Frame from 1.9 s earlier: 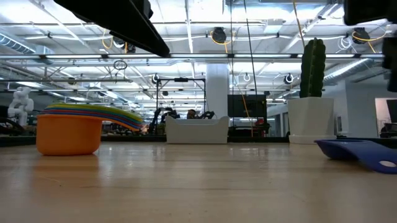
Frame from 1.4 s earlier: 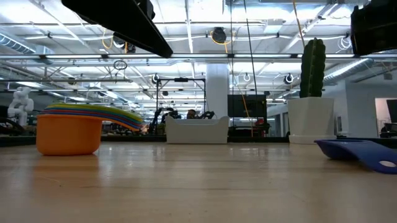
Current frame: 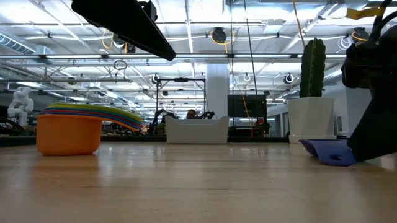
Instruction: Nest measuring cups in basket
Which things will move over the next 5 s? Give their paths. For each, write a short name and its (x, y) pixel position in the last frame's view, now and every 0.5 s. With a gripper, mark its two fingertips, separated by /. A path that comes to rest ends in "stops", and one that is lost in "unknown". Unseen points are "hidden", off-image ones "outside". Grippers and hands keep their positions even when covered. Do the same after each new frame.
small dark blue measuring cup: (328, 151) (327, 151) (326, 151) (338, 149) (350, 147) (350, 147) (350, 147) (348, 146) (349, 146) (341, 143) (284, 107)
robot's left gripper: (173, 57)/(164, 50) (175, 58)/(166, 52) (174, 59)/(165, 52) (174, 59)/(165, 53) (173, 57)/(164, 50) (174, 57)/(165, 50) (176, 55)/(167, 47) (176, 54)/(168, 47) (180, 51)/(172, 42) (188, 53)/(183, 47) (150, 44)/(148, 42)
robot's right gripper: (347, 154)/(349, 162) (346, 143)/(349, 151) (302, 75)/(304, 90) (302, 142)/(305, 146) (339, 105)/(342, 111) (379, 111)/(386, 115) (377, 145)/(390, 149) (390, 158)/outside outside (395, 156)/(395, 155) (319, 124)/(321, 127)

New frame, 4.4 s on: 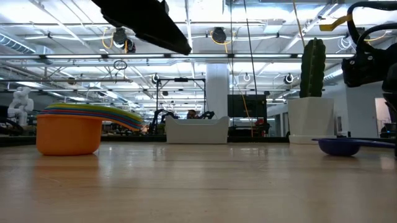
small dark blue measuring cup: (349, 146) (300, 119) (224, 63) (160, 39) (113, 55) (88, 69) (84, 78) (86, 108) stops
robot's left gripper: (189, 51)/(183, 44) (160, 40)/(158, 36) (116, 40)/(115, 40) (99, 18)/(98, 15) (90, 19)/(88, 16) (89, 25)/(87, 22) (89, 30)/(87, 27) (89, 29)/(87, 27) (90, 27)/(86, 21) (104, 20)/(95, 7) (120, 74)/(106, 71)
robot's right gripper: outside (338, 132)/(339, 135) (243, 69)/(247, 76) (180, 55)/(184, 63) (110, 70)/(118, 78) (112, 86)/(118, 91) (106, 94)/(113, 99) (106, 96)/(116, 102) (110, 83)/(120, 91) (148, 69)/(154, 72) (207, 97)/(206, 95)

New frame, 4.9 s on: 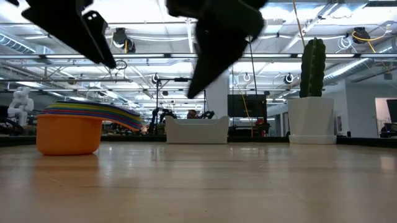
small dark blue measuring cup: (86, 108) (85, 109) (82, 109) (74, 108) (74, 108) (74, 108) (75, 108) (77, 108) (85, 108) (93, 109) (98, 109)
stack of colourful measuring cups with orange base: (78, 127) (77, 126) (73, 126) (66, 127) (66, 127) (66, 127) (67, 127) (70, 127) (79, 127) (88, 127) (94, 127)
robot's left gripper: (116, 67)/(103, 62) (139, 106)/(125, 103) (138, 120)/(129, 120) (128, 109)/(122, 110) (84, 68)/(75, 64) (21, 77)/(1, 73) (1, 123)/outside (21, 149)/(8, 153) (45, 145)/(37, 150) (54, 143)/(47, 148) (61, 140)/(54, 144)
robot's right gripper: (189, 95)/(189, 94) (238, 72)/(235, 78) (252, 80)/(248, 86) (241, 68)/(238, 75) (213, 65)/(214, 74) (136, 74)/(141, 82) (108, 83)/(119, 90) (106, 113)/(115, 118) (111, 118)/(117, 121) (113, 123)/(118, 124) (117, 131)/(123, 129)

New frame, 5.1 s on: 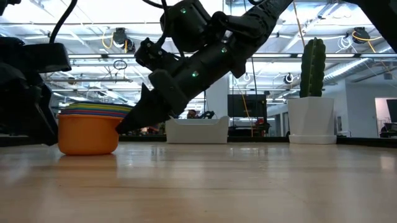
small dark blue measuring cup: (99, 109) (104, 109) (104, 109) (100, 107) (99, 105) (96, 102) (94, 104) (93, 105) (89, 102) (90, 102) (100, 103)
stack of colourful measuring cups with orange base: (95, 127) (99, 127) (100, 126) (95, 125) (94, 124) (89, 122) (89, 125) (86, 127) (83, 125) (85, 123) (97, 123)
robot's left gripper: (61, 140)/(54, 143) (66, 138)/(60, 142) (74, 136)/(68, 140) (66, 139)/(58, 146) (62, 140)/(53, 149) (68, 138)/(61, 145) (71, 136)/(65, 143) (72, 135)/(66, 142) (72, 135)/(66, 142) (63, 135)/(57, 145) (63, 111)/(60, 115)
robot's right gripper: (116, 131)/(122, 129) (119, 133)/(124, 130) (122, 134)/(126, 131) (123, 134)/(126, 131) (124, 134)/(127, 131) (122, 133)/(124, 134) (122, 135)/(126, 135) (120, 132)/(122, 134) (117, 128)/(119, 129) (118, 126)/(121, 128) (124, 123)/(126, 125)

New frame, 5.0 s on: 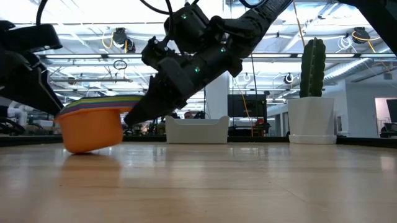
small dark blue measuring cup: (100, 103) (120, 105) (122, 111) (124, 113) (124, 113) (122, 114) (118, 111) (123, 111) stops
stack of colourful measuring cups with orange base: (98, 123) (117, 121) (118, 127) (119, 128) (117, 126) (114, 126) (112, 127) (118, 127) stops
robot's left gripper: (64, 110)/(61, 115) (65, 111)/(64, 115) (65, 122)/(65, 125) (68, 120)/(67, 122) (69, 119)/(68, 121) (69, 119)/(68, 121) (71, 118)/(70, 119) (82, 116)/(82, 118) (82, 117)/(82, 119) (82, 117)/(82, 119) (84, 114)/(85, 117)
robot's right gripper: (124, 122)/(126, 124) (140, 118)/(142, 119) (145, 123)/(147, 125) (143, 121)/(145, 122) (143, 123)/(144, 124) (142, 123)/(144, 125) (134, 117)/(139, 118) (139, 123)/(142, 122) (138, 128)/(140, 127) (140, 130)/(141, 128) (142, 127)/(144, 126)

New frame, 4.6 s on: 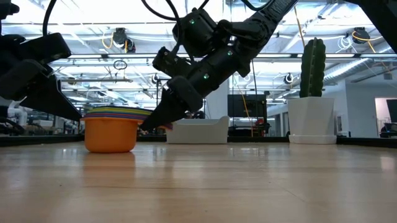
small dark blue measuring cup: (123, 112) (125, 112) (128, 113) (129, 113) (131, 113) (142, 108) (155, 102) (159, 97) (160, 94) (162, 89) (173, 87)
stack of colourful measuring cups with orange base: (118, 128) (121, 127) (123, 127) (125, 127) (126, 127) (137, 120) (151, 112) (154, 108) (155, 104) (159, 98) (170, 96)
robot's left gripper: (82, 117)/(82, 119) (86, 113)/(88, 115) (88, 111)/(88, 114) (85, 127)/(84, 127) (97, 126)/(96, 126) (112, 113)/(112, 113) (121, 109)/(122, 108) (126, 105)/(126, 104) (127, 102)/(127, 102) (127, 93)/(128, 94) (122, 91)/(124, 92)
robot's right gripper: (140, 131)/(142, 129) (143, 128)/(145, 127) (148, 129)/(150, 128) (149, 130)/(150, 128) (149, 130)/(151, 128) (156, 121)/(157, 119) (162, 119)/(162, 118) (164, 115)/(165, 115) (165, 113)/(166, 112) (170, 103)/(170, 102) (178, 97)/(178, 96)

